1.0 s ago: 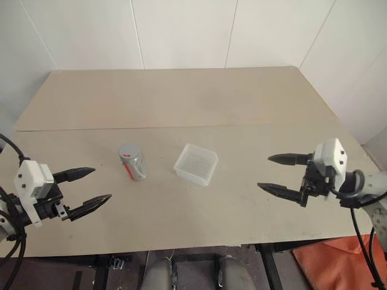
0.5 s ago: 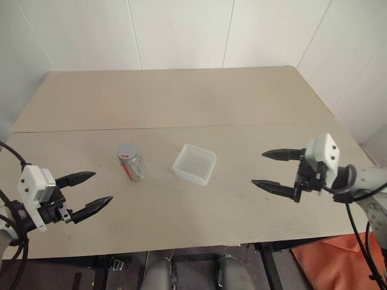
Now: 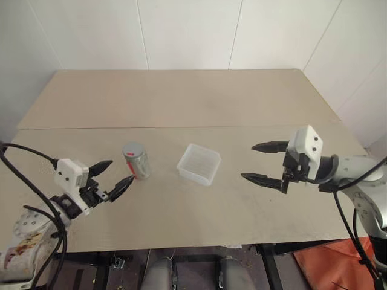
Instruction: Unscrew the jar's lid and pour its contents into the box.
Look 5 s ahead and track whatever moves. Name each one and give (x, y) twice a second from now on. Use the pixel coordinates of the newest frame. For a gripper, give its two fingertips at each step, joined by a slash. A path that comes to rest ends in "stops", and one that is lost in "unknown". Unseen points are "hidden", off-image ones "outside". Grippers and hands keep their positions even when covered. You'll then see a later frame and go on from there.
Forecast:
silver jar with red stripe: (138, 163) (139, 163) (138, 163) (137, 161) (152, 154) (167, 146) (179, 141) (180, 148) (181, 144) (183, 139) (175, 140)
grey jar lid with red mark: (133, 150) (135, 150) (134, 151) (134, 148) (150, 138) (165, 129) (178, 121) (179, 130) (180, 125) (182, 121) (173, 122)
left gripper: (113, 161)/(135, 175) (124, 155)/(146, 166) (128, 150)/(151, 159) (129, 149)/(149, 153) (150, 142)/(165, 151) (171, 135)/(180, 148) (188, 130)/(193, 146) (190, 139)/(193, 156) (190, 135)/(194, 151) (191, 129)/(196, 145) (183, 129)/(188, 145)
right gripper: (251, 148)/(241, 175) (246, 146)/(236, 175) (244, 145)/(234, 174) (242, 144)/(232, 174) (218, 131)/(207, 157) (193, 118)/(182, 141) (171, 109)/(161, 127) (160, 118)/(166, 148) (173, 109)/(171, 141) (180, 100)/(164, 127) (197, 99)/(179, 123)

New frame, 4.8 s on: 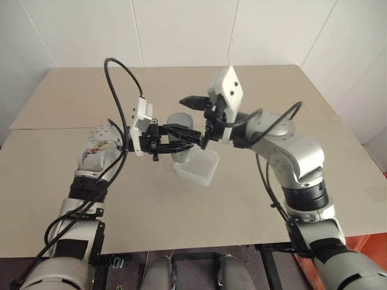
silver jar with red stripe: (181, 140) (165, 139) (180, 138) (175, 136) (174, 137) (175, 138) (175, 138) (175, 138) (171, 135) (178, 128) (193, 119)
grey jar lid with red mark: (180, 122) (163, 122) (178, 121) (174, 118) (172, 119) (173, 119) (173, 119) (192, 118) (230, 156) (246, 171) (248, 171)
left gripper: (189, 130)/(194, 146) (174, 128)/(180, 144) (187, 129)/(192, 144) (183, 126)/(188, 141) (182, 126)/(187, 142) (183, 127)/(188, 142) (183, 127)/(189, 143) (183, 128)/(188, 144) (178, 126)/(185, 140) (185, 121)/(192, 130) (201, 116)/(207, 118)
right gripper: (179, 101)/(162, 127) (223, 95)/(205, 115) (181, 98)/(165, 124) (184, 104)/(169, 129) (200, 108)/(184, 133) (191, 109)/(178, 131) (177, 109)/(165, 127) (191, 111)/(179, 123) (228, 148)/(217, 156) (239, 156)/(228, 168) (234, 147)/(222, 167)

